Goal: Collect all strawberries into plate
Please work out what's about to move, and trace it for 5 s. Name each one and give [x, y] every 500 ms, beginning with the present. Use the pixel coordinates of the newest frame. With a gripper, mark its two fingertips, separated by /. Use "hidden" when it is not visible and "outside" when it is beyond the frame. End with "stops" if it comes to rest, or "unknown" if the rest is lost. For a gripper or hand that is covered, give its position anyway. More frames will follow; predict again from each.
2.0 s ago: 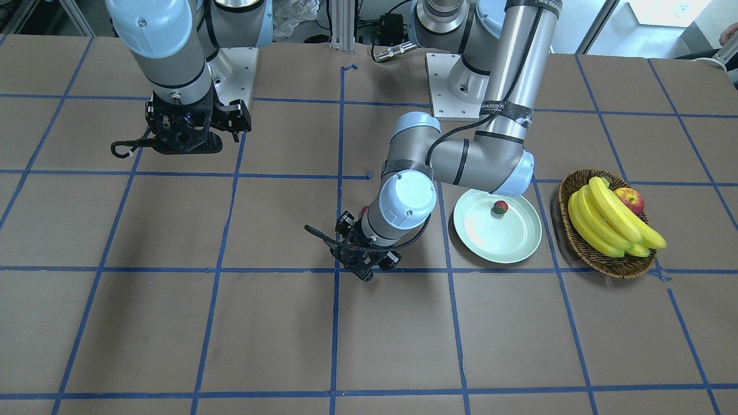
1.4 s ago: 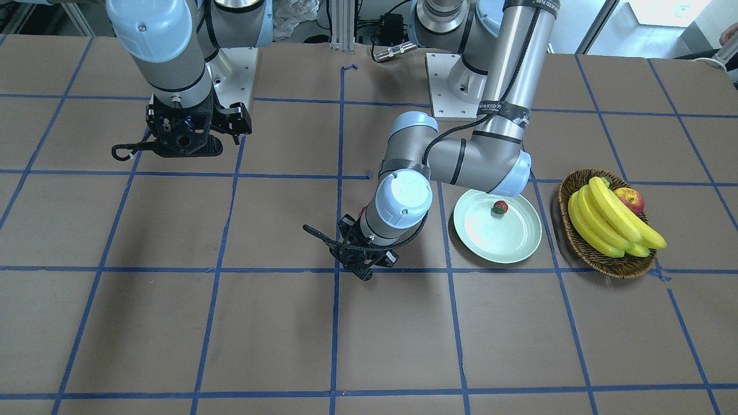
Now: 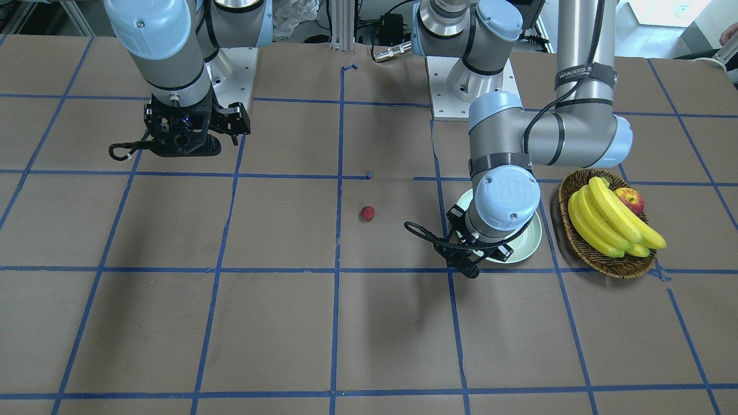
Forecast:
robot's left gripper: [477, 245]/[466, 236] [513, 234]/[502, 224] [524, 242]/[495, 220] [501, 242]/[460, 227] [445, 220]/[403, 218] [392, 214]/[351, 216] [386, 212]/[348, 216] [385, 215]/[349, 219] [380, 214]/[351, 217] [379, 209]/[356, 211] [377, 210]/[364, 211]

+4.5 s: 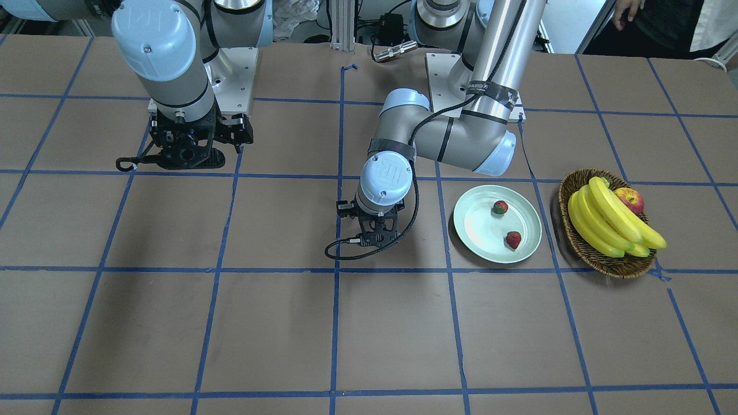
robot's left gripper: [379, 209]/[355, 212] [376, 210]/[364, 211] [386, 209]/[373, 210] [439, 216]/[425, 216] [487, 216]/[473, 214] [507, 218]/[476, 214] [537, 230]/[491, 227] [539, 207]/[486, 209] [518, 157]/[464, 156] [529, 142]/[473, 137] [537, 135]/[480, 129]
robot's right gripper: [237, 150]/[187, 152] [237, 150]/[186, 152] [236, 151]/[185, 153] [236, 152]/[185, 154] [236, 152]/[186, 154] [236, 153]/[186, 155] [233, 152]/[181, 154] [223, 140]/[167, 140] [218, 134]/[160, 134] [210, 135]/[151, 136] [201, 138]/[141, 139]

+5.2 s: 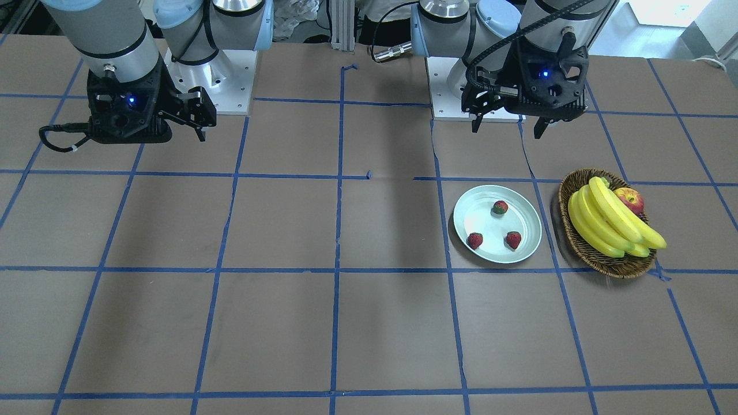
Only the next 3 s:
robot's left gripper: [532, 135]/[476, 130] [500, 160]/[448, 157] [491, 154]/[441, 151] [500, 152]/[449, 151] stops
robot's right gripper: [201, 138]/[142, 139] [202, 136]/[143, 137] [204, 136]/[144, 137] [204, 137]/[145, 137] [212, 141]/[154, 142] stops

